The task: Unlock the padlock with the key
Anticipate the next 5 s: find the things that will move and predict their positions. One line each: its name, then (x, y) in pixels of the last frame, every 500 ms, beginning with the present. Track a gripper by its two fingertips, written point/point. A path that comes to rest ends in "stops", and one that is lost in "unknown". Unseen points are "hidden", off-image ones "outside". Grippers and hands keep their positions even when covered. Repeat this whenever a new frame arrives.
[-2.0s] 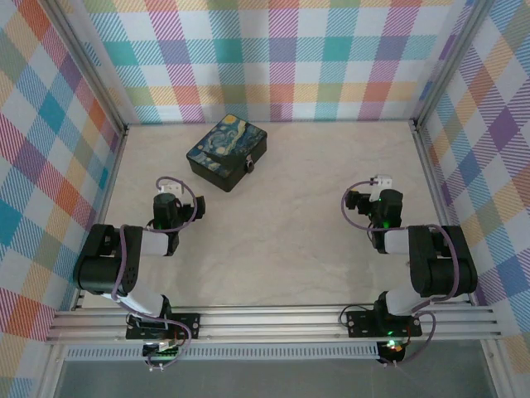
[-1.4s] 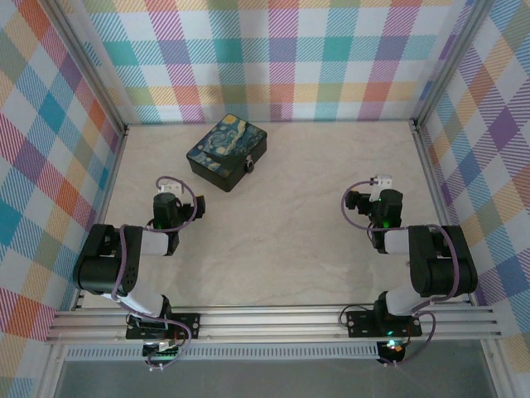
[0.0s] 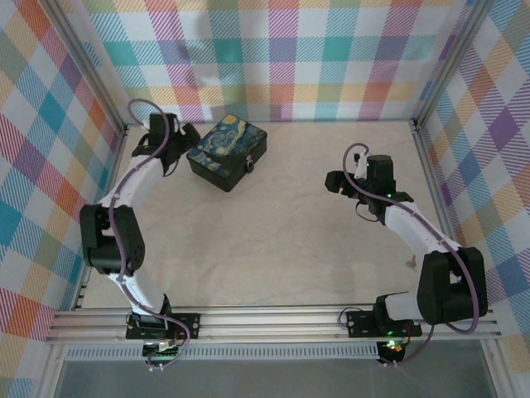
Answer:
Starry Night tin box: (227, 153) (227, 153) (236, 153) (256, 164) (276, 174) (284, 178) stops
small metal padlock: (250, 167) (250, 167) (258, 167) (273, 183) (288, 198) (293, 204) stops
robot's left gripper: (168, 151)/(192, 135) (194, 174)/(214, 159) (210, 172)/(225, 164) (246, 183)/(260, 183) (231, 181)/(246, 177) (208, 182)/(228, 175) (212, 192)/(230, 185) (211, 193)/(229, 185) (213, 187)/(230, 178) (216, 186)/(232, 178) (217, 186)/(233, 178)
robot's right gripper: (329, 178)/(349, 182) (316, 190)/(334, 195) (317, 196)/(334, 202) (331, 183)/(349, 190) (306, 174)/(320, 178) (374, 199)/(390, 214) (414, 250)/(422, 270) (412, 251)/(419, 267) (406, 258)/(412, 269) (408, 259)/(411, 265) (405, 256)/(406, 258)

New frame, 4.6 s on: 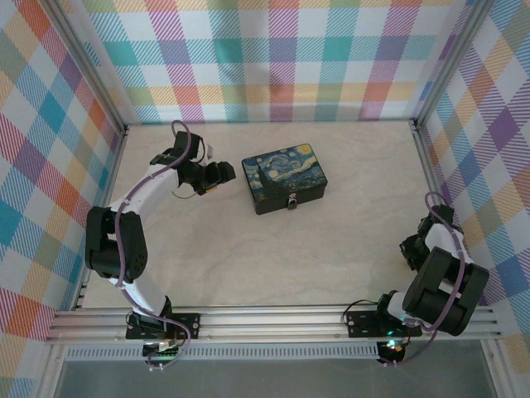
small keys on a ring: hidden hidden (324, 237) (289, 239) (286, 244) (287, 246) (287, 246) (287, 246) (285, 246) (280, 242) hidden
robot's left gripper: (217, 186)/(233, 178) (217, 186)/(233, 178) (227, 180)/(245, 174) (226, 200)/(247, 196) (188, 196)/(212, 183) (168, 195)/(191, 178) (164, 193)/(188, 176) (181, 204)/(209, 193) (179, 204)/(207, 192) (194, 210)/(221, 201) (211, 223)/(237, 215)
robot's right gripper: (409, 260)/(411, 264) (403, 253)/(403, 254) (356, 233)/(356, 233) (294, 242)/(295, 242) (296, 247)/(302, 248) (285, 238)/(293, 239) (285, 244)/(292, 245) (285, 244)/(292, 245) (285, 245)/(291, 245) (285, 243)/(286, 243) (280, 243)/(287, 243)

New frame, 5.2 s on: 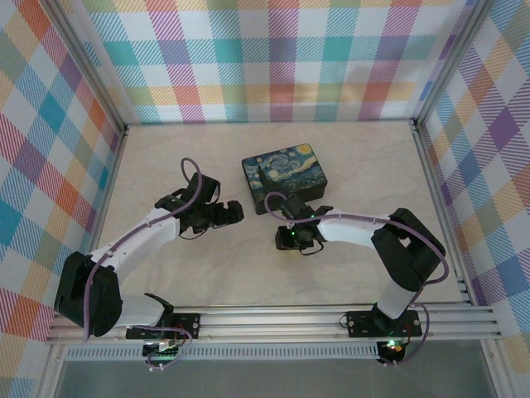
small keys on a ring: hidden hidden hidden hidden (274, 250) (268, 237) (264, 233) (263, 233) (266, 235) (277, 249) (285, 255)
robot's left gripper: (211, 223)/(237, 215) (210, 222)/(237, 214) (211, 222)/(237, 214) (230, 239)/(252, 226) (247, 233)/(261, 219) (250, 232)/(261, 220) (254, 227)/(260, 220) (256, 225)/(259, 222) (250, 228)/(258, 218) (234, 230)/(245, 219) (232, 231)/(243, 220)
robot's right gripper: (280, 245)/(288, 244) (275, 243)/(283, 242) (280, 242)/(280, 242) (281, 247)/(281, 247) (275, 242)/(275, 242) (269, 232)/(270, 232) (264, 227)/(264, 227) (263, 226)/(263, 226) (264, 225)/(264, 225) (281, 242)/(282, 242) (284, 246)/(293, 247)

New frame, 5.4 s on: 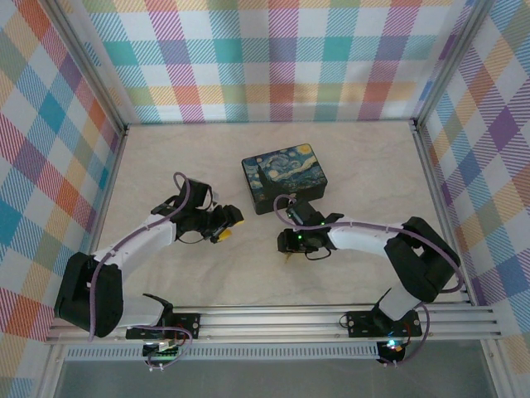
robot's left gripper: (230, 232)/(242, 221) (229, 227)/(241, 216) (228, 227)/(239, 216) (227, 227)/(238, 217) (225, 226)/(236, 216) (224, 227)/(236, 216) (226, 228)/(237, 217) (226, 228)/(237, 217) (228, 230)/(240, 219) (245, 236)/(256, 226) (252, 235)/(263, 224)
robot's right gripper: (281, 246)/(292, 246) (284, 248)/(295, 248) (284, 248)/(294, 247) (280, 248)/(290, 247) (284, 251)/(290, 250) (282, 248)/(283, 248) (279, 249)/(282, 248) (276, 250)/(283, 248) (277, 245)/(278, 245) (282, 246)/(283, 246) (281, 240)/(282, 240)

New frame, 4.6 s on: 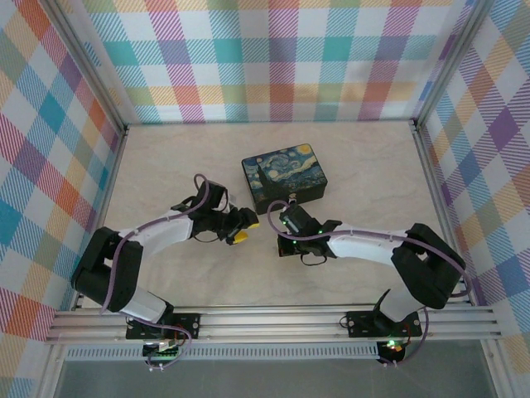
robot's left gripper: (248, 235)/(259, 225) (250, 236)/(261, 225) (252, 235)/(262, 223) (254, 231)/(263, 218) (242, 234)/(253, 222) (234, 233)/(245, 221) (231, 230)/(242, 218) (231, 229)/(242, 217) (231, 228)/(241, 216) (230, 230)/(241, 218) (234, 233)/(245, 222)
robot's right gripper: (281, 245)/(282, 245) (284, 241)/(285, 241) (281, 237)/(282, 237) (276, 234)/(277, 234) (285, 243)/(288, 244) (285, 249)/(295, 249) (286, 250)/(295, 249) (280, 249)/(290, 249) (283, 253)/(294, 252) (285, 249)/(287, 249) (281, 249)/(282, 249)

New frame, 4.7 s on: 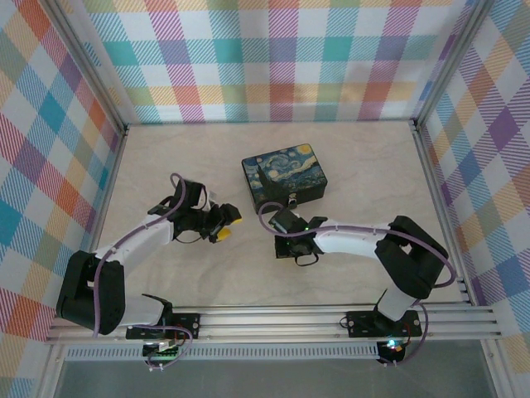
small keys on a ring: hidden hidden (272, 246) (261, 235) (258, 233) (257, 234) (255, 235) (253, 236) (249, 234) (245, 231) (246, 230)
robot's left gripper: (230, 231)/(241, 219) (241, 233)/(252, 222) (251, 232)/(261, 221) (254, 231)/(261, 221) (254, 231)/(260, 223) (256, 226)/(256, 226) (253, 223)/(253, 223) (249, 231)/(249, 231) (245, 227)/(245, 227) (245, 226)/(246, 226) (241, 228)/(245, 222)
robot's right gripper: (283, 249)/(285, 249) (280, 247)/(280, 247) (273, 240)/(274, 240) (264, 231)/(264, 231) (262, 230)/(263, 231) (262, 229)/(262, 230) (266, 223)/(274, 220) (252, 232)/(258, 225) (249, 237)/(255, 230) (246, 229)/(248, 227) (247, 226)/(248, 225)

